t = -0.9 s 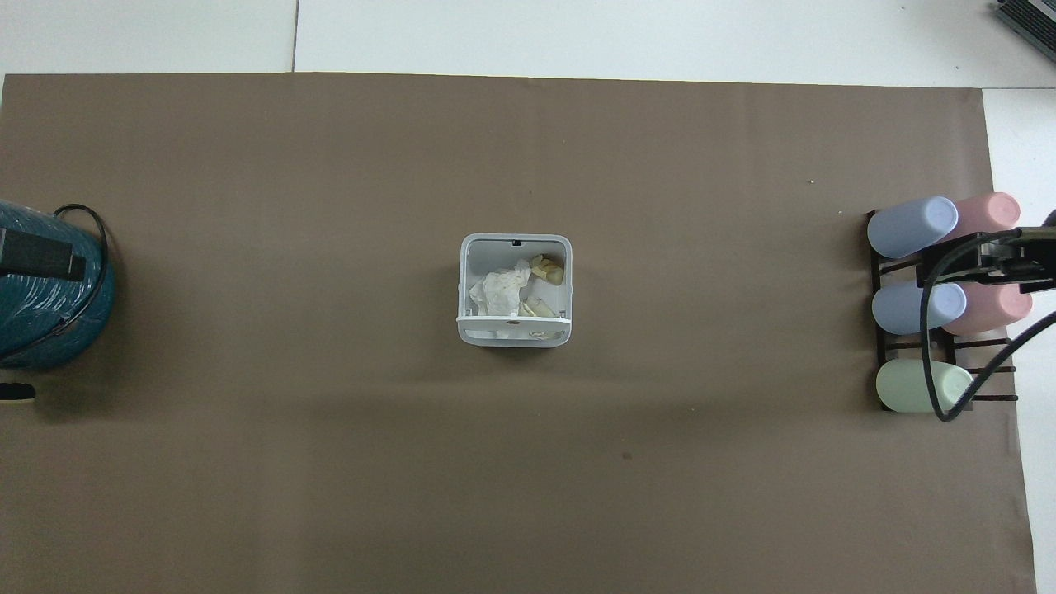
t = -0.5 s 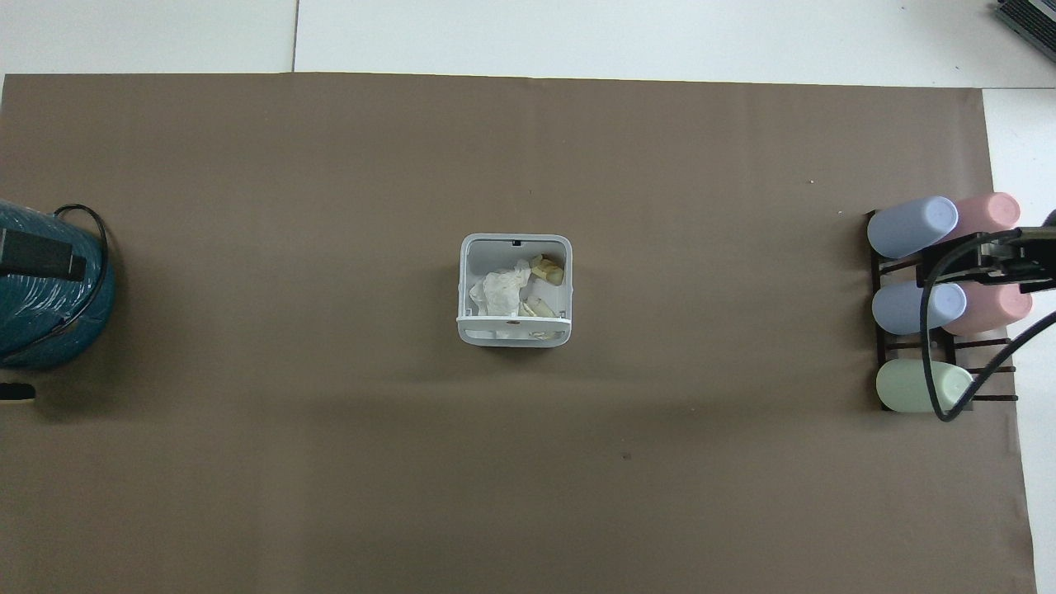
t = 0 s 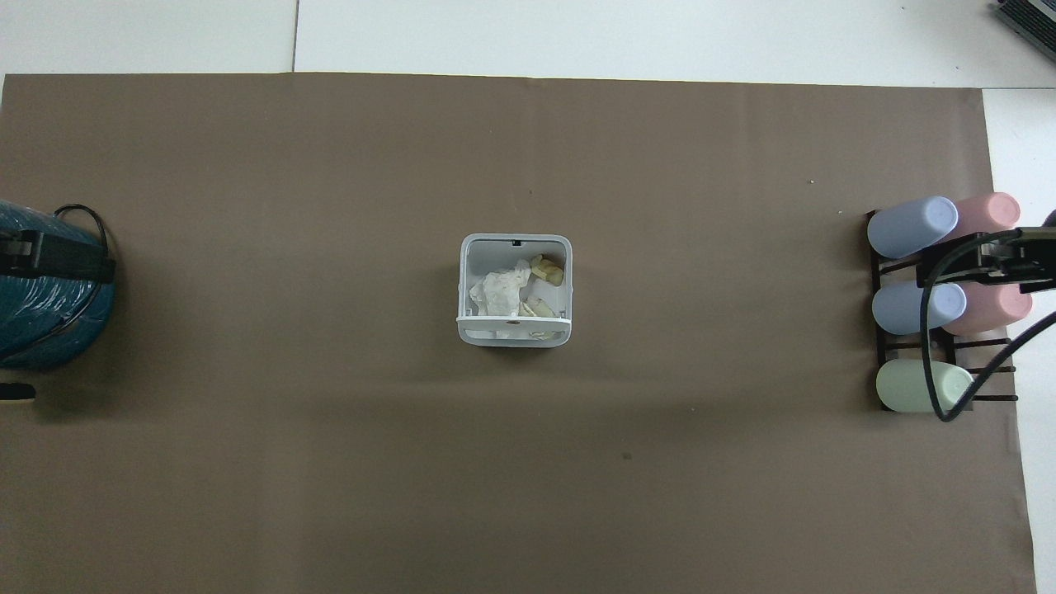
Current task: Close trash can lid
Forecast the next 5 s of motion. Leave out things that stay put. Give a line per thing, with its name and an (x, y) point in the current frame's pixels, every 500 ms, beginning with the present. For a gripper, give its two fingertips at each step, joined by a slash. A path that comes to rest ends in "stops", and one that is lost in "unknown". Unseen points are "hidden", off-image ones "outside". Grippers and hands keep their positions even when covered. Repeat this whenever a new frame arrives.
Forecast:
white trash can lid: (515, 327) (515, 327) (515, 327) (515, 327) (515, 327) (515, 327) (515, 324) (515, 296) stops
robot's left gripper: (104, 269)/(5, 261) (207, 288)/(112, 269) (372, 330)/(291, 302) (435, 381)/(427, 378) (489, 385)/(488, 385) (524, 363)/(523, 363) (522, 333)/(522, 332) (512, 287)/(511, 287) (512, 268)/(511, 268) (522, 255)/(522, 255) (521, 250)/(520, 250)

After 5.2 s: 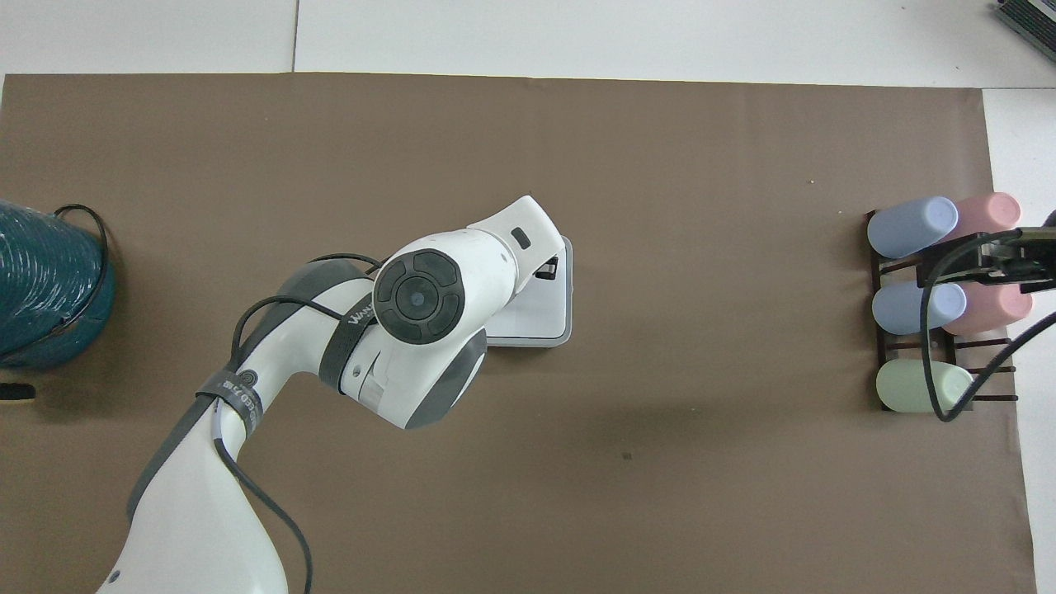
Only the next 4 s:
robot's left gripper: (521, 251)/(520, 251) (532, 254)/(514, 251) (525, 278)/(463, 268) (442, 290)/(364, 283) (306, 303)/(222, 290) (176, 305)/(86, 294) (58, 289)/outside (62, 263)/outside (50, 283)/outside

